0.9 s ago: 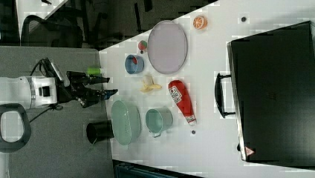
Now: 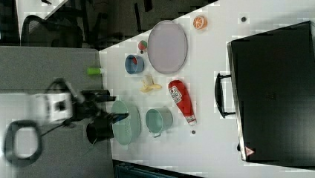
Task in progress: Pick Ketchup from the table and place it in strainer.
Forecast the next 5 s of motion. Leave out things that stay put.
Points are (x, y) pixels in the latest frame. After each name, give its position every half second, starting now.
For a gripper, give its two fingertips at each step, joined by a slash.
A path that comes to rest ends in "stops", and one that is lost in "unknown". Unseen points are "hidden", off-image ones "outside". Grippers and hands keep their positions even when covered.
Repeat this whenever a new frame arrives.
red ketchup bottle: (182, 100) (182, 100) (181, 100) (181, 100) (181, 100) (156, 100) (130, 101) (108, 103) (104, 118) (113, 122) (125, 122)
robot gripper: (116, 98)/(128, 115) (147, 100)/(156, 107) (169, 102)/(175, 103) (177, 102)/(183, 104) (184, 103)/(191, 104) (159, 103)/(166, 104) (135, 104)/(141, 105) (113, 107)/(118, 107) (108, 123)/(113, 124) (112, 124)/(117, 126) (118, 123)/(123, 125)

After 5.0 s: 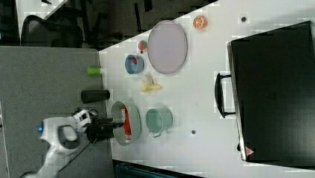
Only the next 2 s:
robot gripper: (118, 123)/(124, 124) (83, 105)/(94, 117) (91, 89)/(104, 112) (106, 95)/(117, 119) (114, 98)/(123, 122)

